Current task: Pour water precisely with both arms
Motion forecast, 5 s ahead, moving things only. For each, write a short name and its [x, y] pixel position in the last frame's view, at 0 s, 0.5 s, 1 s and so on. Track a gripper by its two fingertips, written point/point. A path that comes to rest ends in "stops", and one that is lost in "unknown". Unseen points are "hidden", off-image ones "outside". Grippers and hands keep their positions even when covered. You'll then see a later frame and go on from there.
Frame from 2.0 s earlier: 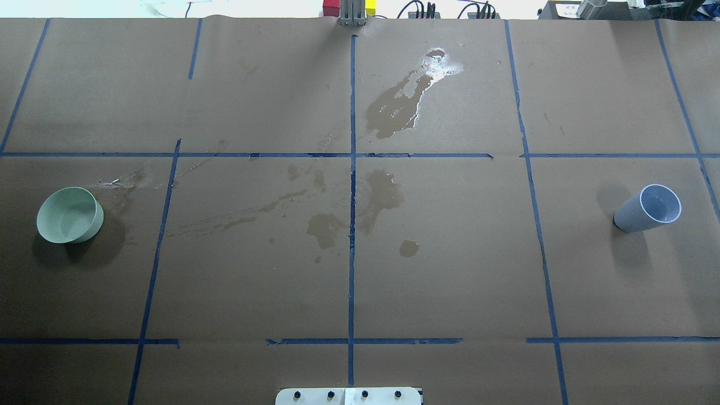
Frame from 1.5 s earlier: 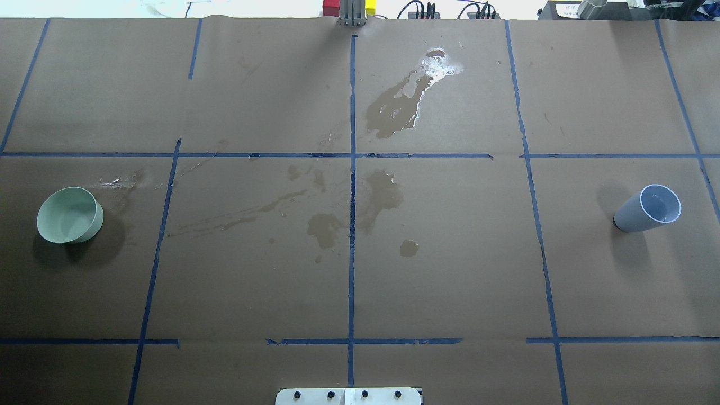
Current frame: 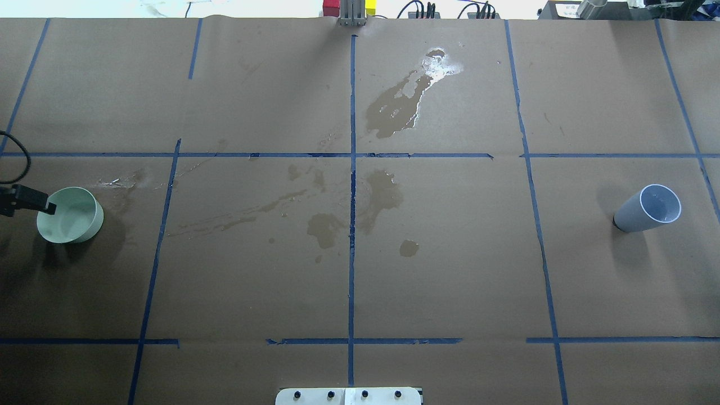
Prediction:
light green bowl: [70, 215] [73, 216] [86, 210] [132, 183] [217, 164] [317, 191] [343, 201] [353, 204] stops
robot's left gripper: [13, 211]/[52, 210] [38, 220]/[62, 219] [56, 220]/[58, 220] [104, 182]/[106, 182] [214, 171]/[216, 171] [297, 199]/[299, 199] [324, 207]/[325, 206] [322, 206]/[331, 205] [276, 180]/[317, 174] [208, 168]/[252, 167] [196, 169]/[240, 171]
robot's right gripper: outside outside outside outside outside outside outside outside outside outside [667, 169]/[714, 164]

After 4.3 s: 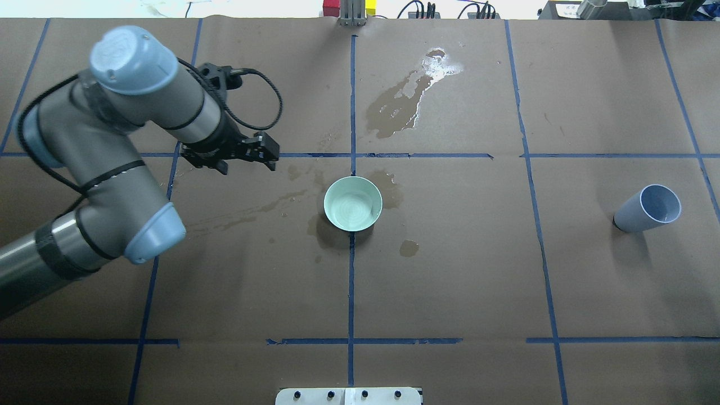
robot's left gripper: [226, 170]/[270, 167] [197, 169]/[240, 170] [196, 170]/[240, 171] [197, 170]/[241, 171] [198, 170]/[242, 171] [200, 173]/[243, 172] stops
robot's right gripper: outside [686, 162]/outside [649, 191]/[695, 186] [643, 208]/[684, 202] [636, 222]/[676, 215] [635, 229]/[675, 221] [627, 222]/[666, 215] [623, 217]/[661, 210] [616, 212]/[655, 205] stops

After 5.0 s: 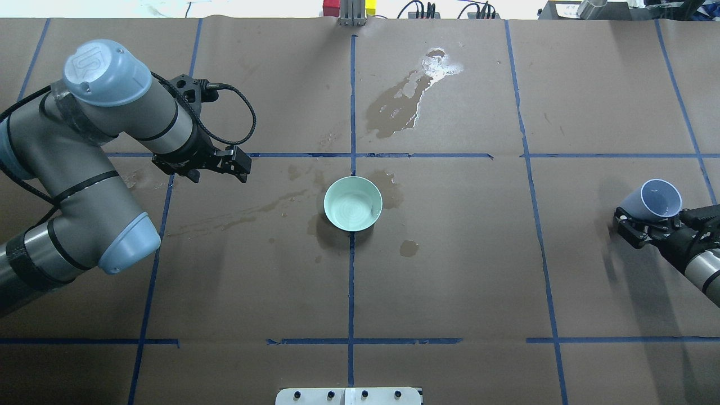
blue cup: [650, 202] [652, 198] [647, 194] [600, 169] [540, 143] [483, 127] [409, 154] [404, 162] [399, 165] stops
robot's right gripper: [612, 210]/[650, 203] [614, 205]/[644, 199] [605, 197]/[637, 185] [574, 179]/[607, 163] [510, 154]/[544, 137] [444, 142]/[477, 125] [404, 166]/[435, 147] [399, 176]/[427, 156] [400, 174]/[423, 151] [401, 173]/[417, 148] [400, 173]/[414, 147]

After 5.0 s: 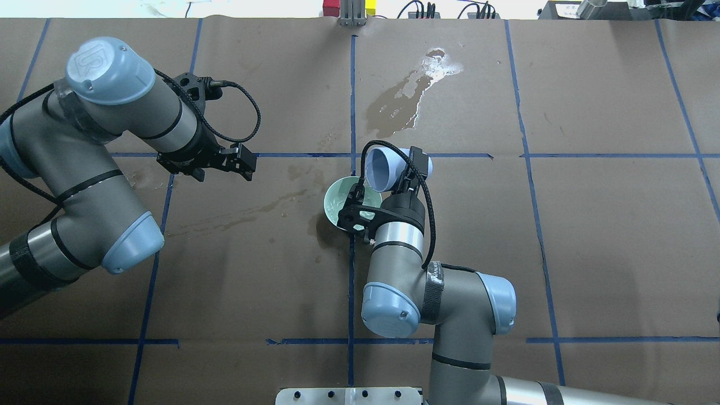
blue cup: [397, 169] [397, 169] [397, 169] [397, 168] [397, 168] [397, 166] [387, 161] [412, 152] [480, 143] [561, 153] [608, 158]
robot's right gripper: [400, 173]/[414, 147] [399, 173]/[414, 147] [399, 173]/[414, 147] [400, 173]/[414, 147] [399, 173]/[414, 147] [394, 171]/[414, 146] [378, 170]/[410, 151] [393, 166]/[431, 152] [449, 158]/[489, 149] [525, 163]/[562, 156] [575, 168]/[609, 161]

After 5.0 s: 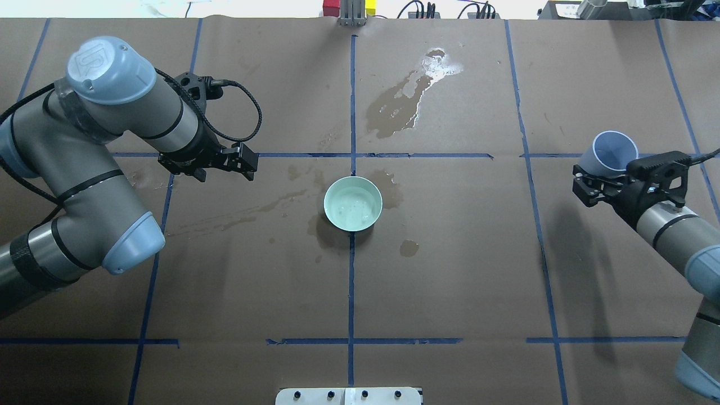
blue cup: [608, 158] [624, 166] [631, 171] [632, 174] stops
robot's left gripper: [206, 177]/[250, 176] [207, 176]/[251, 175] [208, 178]/[252, 177] [208, 179]/[252, 178] [209, 180]/[253, 179] [209, 180]/[253, 179] [209, 180]/[253, 179] [210, 180]/[253, 179] [210, 181]/[254, 180] [214, 182]/[258, 180] [223, 182]/[267, 179]
robot's right gripper: [575, 168]/[609, 161] [594, 177]/[626, 170] [597, 181]/[629, 174] [599, 182]/[631, 176] [599, 182]/[631, 176] [598, 184]/[637, 177] [602, 186]/[640, 179] [611, 202]/[647, 194] [632, 225]/[666, 215] [672, 223]/[706, 212] outside

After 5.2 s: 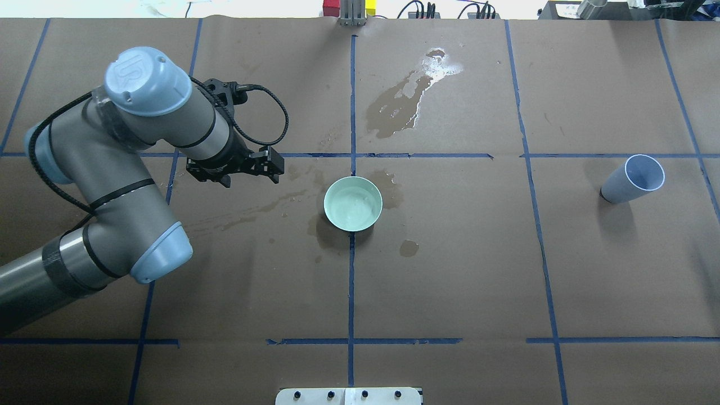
light green bowl: [353, 204] [353, 204] [353, 204] [353, 204] [354, 204] [356, 205] [333, 185] [300, 156] [208, 170] [116, 184] [54, 194]
robot's left gripper: [230, 182]/[274, 178] [257, 183]/[300, 177] [291, 193]/[332, 185] [303, 207]/[343, 200] [314, 211]/[341, 206] [328, 212]/[329, 212] [322, 195]/[323, 194] [257, 160]/[258, 160] [133, 147]/[134, 147] [52, 180]/[52, 180] [31, 199]/[32, 199]

